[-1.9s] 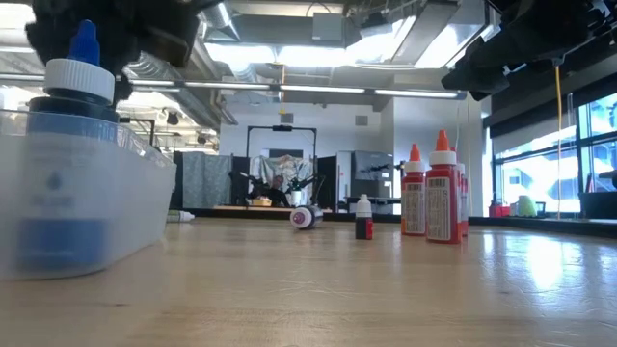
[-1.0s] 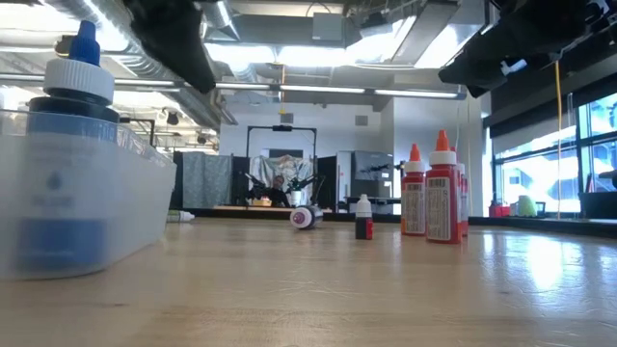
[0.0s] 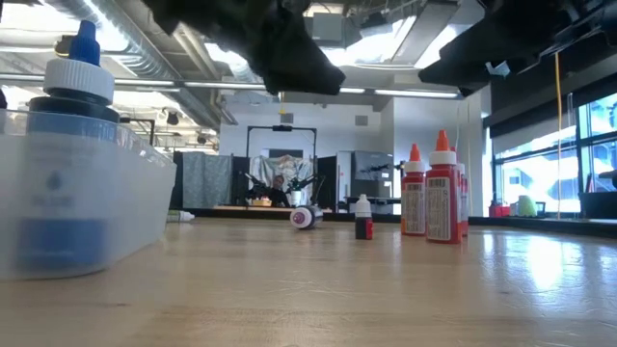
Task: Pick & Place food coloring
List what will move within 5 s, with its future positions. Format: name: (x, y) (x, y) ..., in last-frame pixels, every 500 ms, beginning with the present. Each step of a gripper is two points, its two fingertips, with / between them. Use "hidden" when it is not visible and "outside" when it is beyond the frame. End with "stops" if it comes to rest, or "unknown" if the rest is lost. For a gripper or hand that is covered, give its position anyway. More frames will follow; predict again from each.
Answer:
small red food coloring bottle with white cap: (363, 218) (363, 218) (363, 218) (363, 218) (363, 218) (363, 218) (363, 218) (363, 217) (330, 180) (275, 131) (248, 143)
robot's left gripper: (339, 91)/(342, 81) (354, 126)/(358, 119) (288, 62)/(290, 53) (276, 54)/(276, 42) (275, 56)/(273, 43) (275, 56)/(273, 44) (274, 58)/(273, 46) (273, 61)/(272, 49) (273, 60)/(271, 49) (255, 20)/(251, 4) (236, 11)/outside
robot's right gripper: (436, 57)/(418, 77) (412, 54)/(403, 72) (353, 116)/(352, 124) (345, 193)/(347, 191) (363, 208)/(363, 205) (362, 208)/(361, 207) (363, 227)/(363, 224) (358, 225)/(358, 222) (327, 190)/(328, 190) (270, 123)/(272, 126) (237, 140)/(240, 142)

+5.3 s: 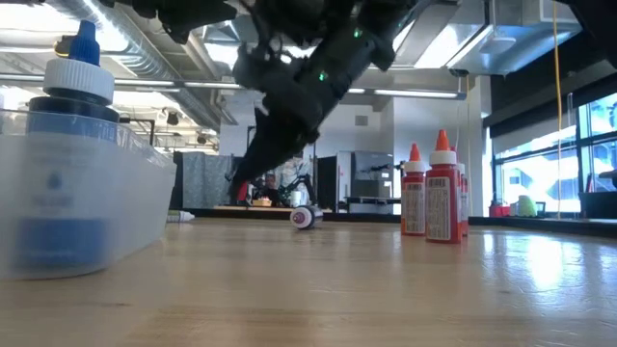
small red food coloring bottle with white cap: (242, 181) (247, 215) (247, 216) (241, 215) stops
robot's left gripper: (236, 13)/outside (236, 14)/outside (236, 14)/outside (235, 15)/(229, 0) (233, 22)/(227, 7) (232, 23)/(226, 6) (233, 9)/outside (254, 96)/(248, 86) (254, 158)/(247, 155) (253, 182)/(248, 182) (249, 195)/(244, 195)
robot's right gripper: (235, 183)/(238, 183) (240, 218)/(243, 217) (239, 218)/(243, 217) (239, 217)/(245, 215) (283, 201)/(283, 200) (344, 160)/(337, 164) (408, 80)/(393, 93) (419, 85)/(405, 100) (437, 89)/(419, 105) stops

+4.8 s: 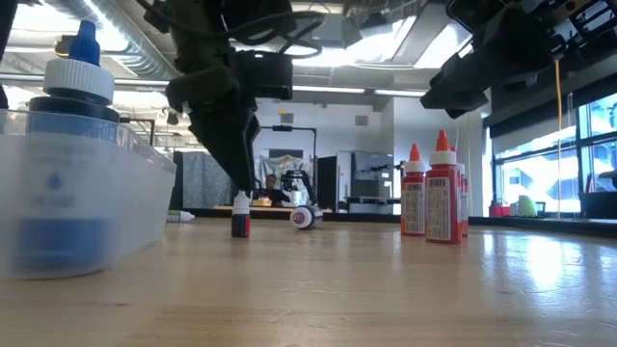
robot's left gripper: (250, 190)/(246, 190) (240, 216)/(234, 218) (241, 218)/(236, 221) (241, 218)/(237, 220) (240, 218)/(238, 219) (250, 142)/(248, 140) (152, 86)/(151, 80) (79, 111)/(77, 109) (82, 105)/(79, 98) outside outside

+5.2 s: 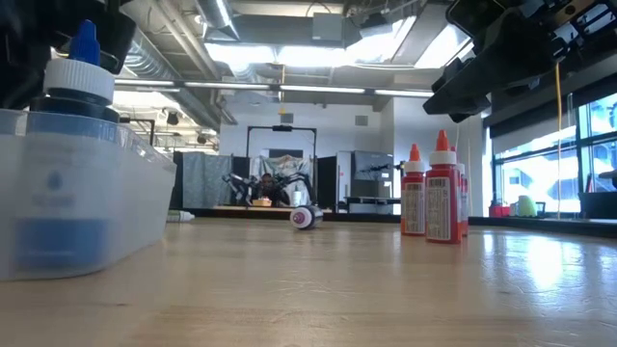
robot's left gripper: outside (18, 187)/(12, 190) (16, 187)/(8, 190) (35, 144)/(29, 143) (146, 133)/(151, 136) (178, 157)/(183, 158) (201, 150)/(205, 150) (197, 188)/(199, 189) (192, 201)/(194, 202) (185, 210)/(187, 211) (164, 214)/(166, 216)
robot's right gripper: (441, 94)/(423, 110) (442, 94)/(423, 110) (442, 94)/(423, 110) (442, 94)/(423, 110) (442, 94)/(423, 109) (442, 94)/(423, 110) (433, 103)/(416, 115) (437, 113)/(420, 124) stops

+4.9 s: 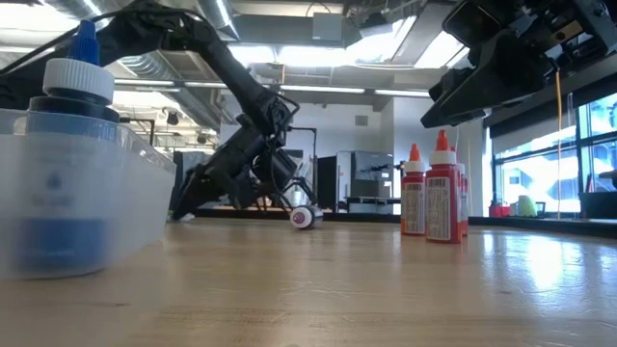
robot's left gripper: (169, 214)/(171, 216) (162, 217)/(163, 219) (164, 219)/(165, 221) (164, 219)/(166, 221) (171, 217)/(172, 220) (175, 215)/(175, 216) (230, 149)/(232, 149) (172, 128)/(175, 125) (150, 188)/(153, 186) (146, 206)/(149, 206) (144, 210)/(148, 211)

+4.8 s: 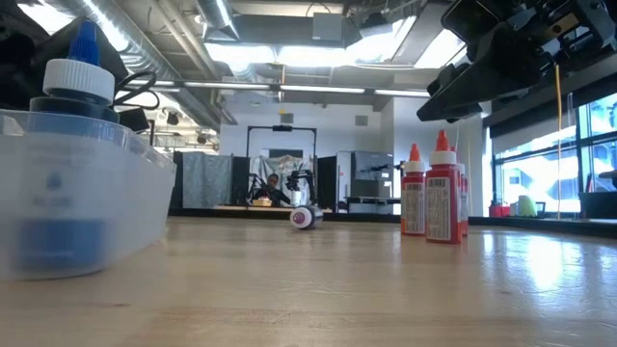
robot's left gripper: (144, 209)/(148, 210) (141, 213)/(147, 214) (152, 179)/(158, 181) (149, 157)/(152, 156) (133, 179)/(137, 181) (161, 176)/(157, 179) (160, 175)/(137, 177) (168, 182)/(143, 182) (154, 214)/(128, 213) (149, 223)/(124, 222) (147, 224)/(126, 224)
robot's right gripper: (433, 105)/(416, 117) (433, 105)/(417, 117) (433, 105)/(417, 117) (433, 105)/(417, 118) (432, 104)/(416, 116) (422, 110)/(409, 119) (425, 115)/(412, 124) stops

